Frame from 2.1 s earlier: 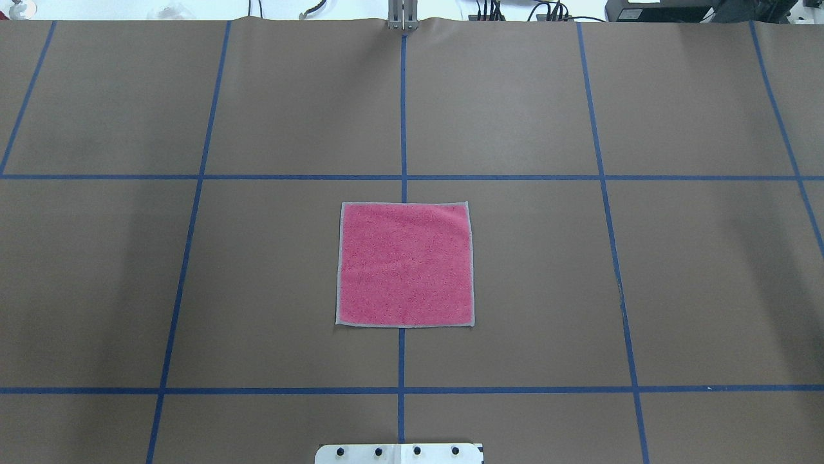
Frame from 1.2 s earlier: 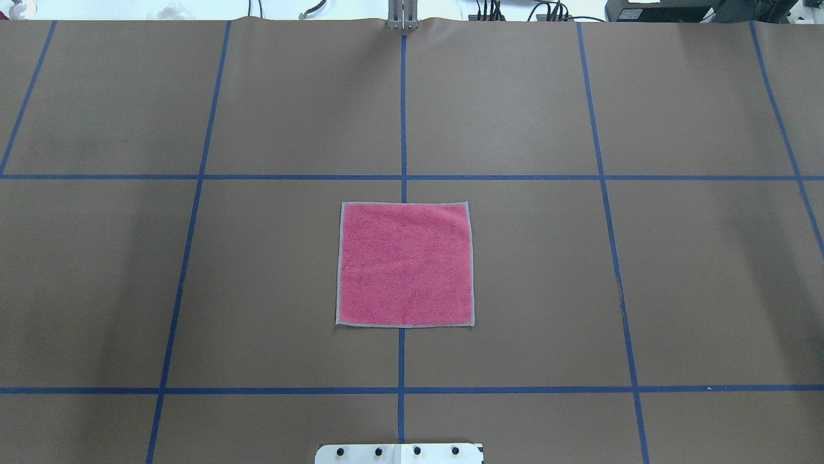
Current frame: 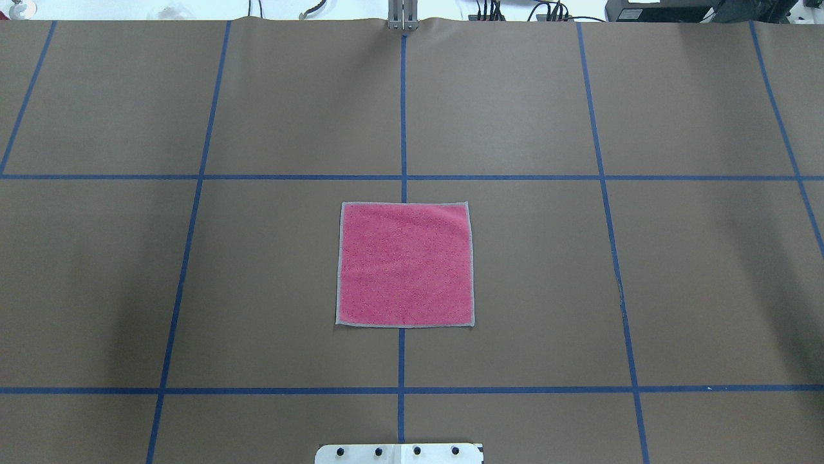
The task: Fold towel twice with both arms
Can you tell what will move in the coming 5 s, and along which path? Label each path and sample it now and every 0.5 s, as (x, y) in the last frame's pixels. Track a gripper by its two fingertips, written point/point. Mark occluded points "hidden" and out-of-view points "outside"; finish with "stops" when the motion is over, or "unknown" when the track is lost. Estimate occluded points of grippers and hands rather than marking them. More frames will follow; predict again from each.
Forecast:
robot's left gripper: outside outside (71, 123)/(108, 125) (185, 181)/(224, 171) (257, 236)/(297, 222) (293, 281)/(332, 263) (314, 303)/(350, 282) (327, 312)/(358, 293) (332, 319)/(358, 304) (337, 320)/(353, 311) (336, 321)/(350, 313)
robot's right gripper: outside outside (737, 128)/(782, 133) (659, 139)/(702, 156) (580, 191)/(622, 212) (537, 237)/(575, 263) (516, 248)/(548, 281) (509, 250)/(541, 284) stops

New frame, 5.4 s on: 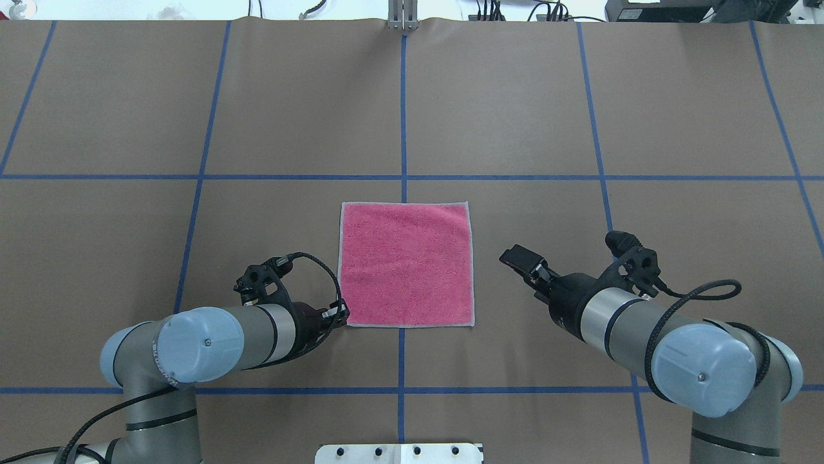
robot's right gripper: (504, 257)/(536, 290) (472, 284)/(507, 314) (448, 297)/(477, 327) (453, 302)/(479, 328) (458, 305)/(477, 324) (459, 303)/(483, 325) (460, 305)/(479, 323) (456, 304)/(474, 320) stops

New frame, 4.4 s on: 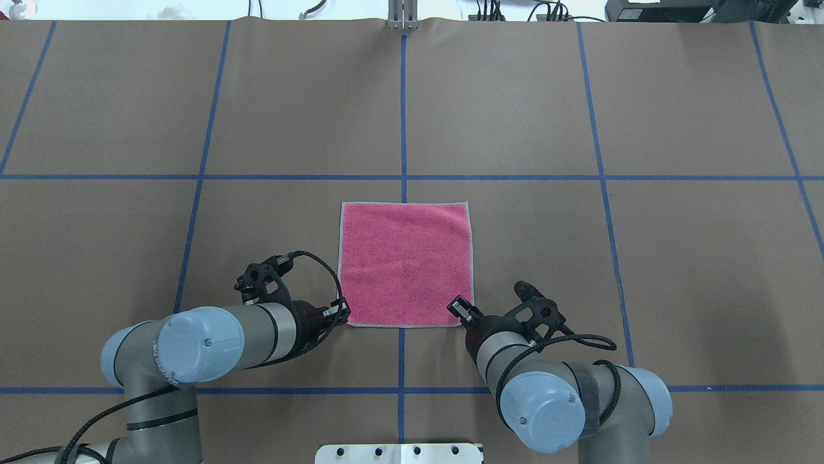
robot's left gripper: (345, 317)/(345, 317) (345, 317)/(345, 317) (345, 317)/(345, 317) (346, 317)/(346, 316) (350, 315)/(350, 315) (347, 311)/(347, 311) (332, 294)/(332, 294) (335, 269)/(335, 269) (341, 250)/(342, 250) (343, 245)/(343, 244) (345, 234)/(345, 234)
robot's right gripper: (461, 303)/(473, 314) (459, 304)/(473, 317) (464, 307)/(469, 311) (469, 305)/(469, 305) (468, 298)/(468, 298) (473, 299)/(473, 299) (473, 295)/(473, 295) (474, 271)/(474, 271) (472, 260)/(472, 260) stops

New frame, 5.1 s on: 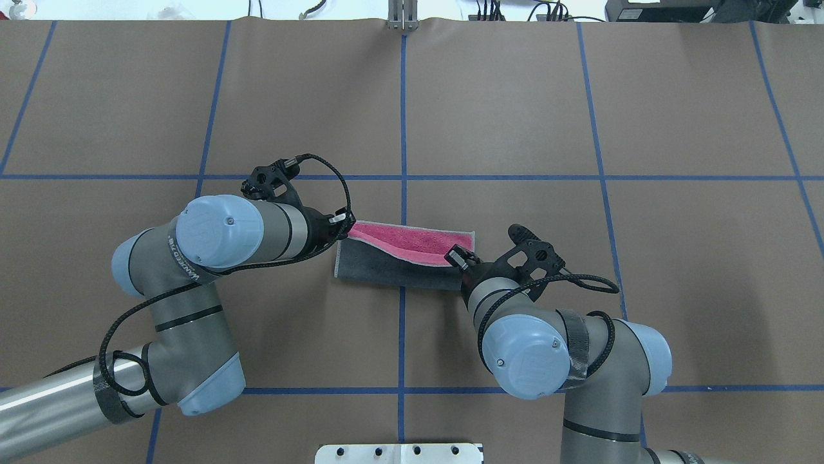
robot's left gripper: (344, 232)/(344, 232) (345, 228)/(345, 228) (350, 225)/(350, 225) (347, 224)/(349, 223) (334, 225)/(361, 211) (322, 219)/(364, 203) (311, 220)/(354, 204) (293, 237)/(335, 228) (308, 264)/(349, 251) (329, 275)/(355, 263) (332, 276)/(353, 265)
robot's right gripper: (471, 259)/(471, 259) (478, 252)/(478, 252) (481, 249)/(481, 249) (475, 239)/(475, 239) (470, 211)/(488, 226) (475, 178)/(518, 203) (517, 136)/(568, 151) (559, 133)/(611, 127) (570, 131)/(622, 119) stops

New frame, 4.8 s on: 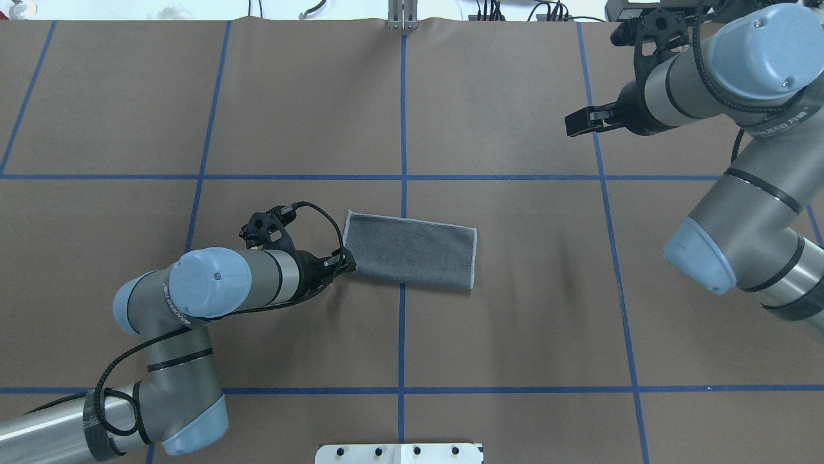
pink and grey towel: (407, 251) (407, 251) (407, 251) (407, 251) (407, 251) (407, 251) (408, 251) (408, 249) (388, 252) (385, 256) (392, 256)
robot's left gripper: (332, 276)/(353, 265) (331, 275)/(351, 264) (333, 271)/(351, 260) (333, 270)/(350, 260) (334, 269)/(347, 261) (337, 268)/(345, 263) (341, 265)/(343, 264) (342, 260)/(343, 260) (320, 259)/(321, 259) (327, 261)/(327, 260) (360, 252)/(360, 252)

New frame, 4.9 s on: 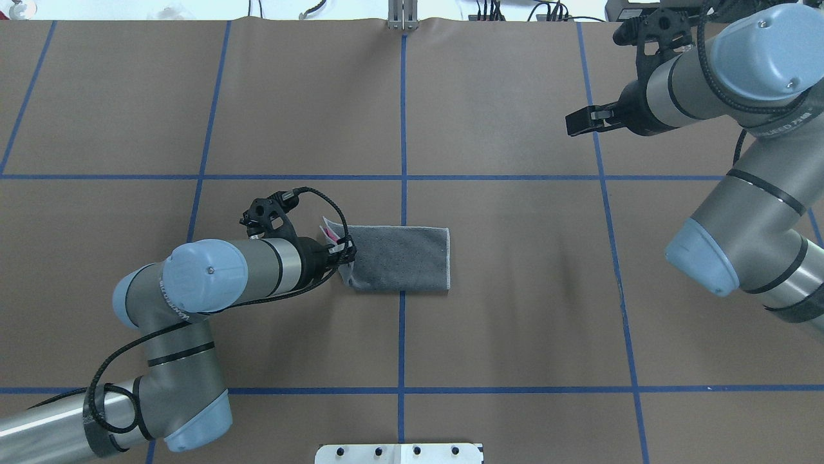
pink and grey towel: (390, 256) (398, 256) (406, 256) (415, 256) (422, 256) (428, 254) (433, 253) (436, 254) stops
robot's left gripper: (350, 255)/(351, 255) (375, 250)/(375, 249) (396, 257)/(397, 256) (406, 258)/(407, 257) (423, 248)/(424, 248) (437, 244)/(438, 244) (447, 242)/(448, 242) (457, 245)/(458, 244) (460, 246)/(461, 246) (463, 247)/(463, 246) (474, 245)/(475, 244)

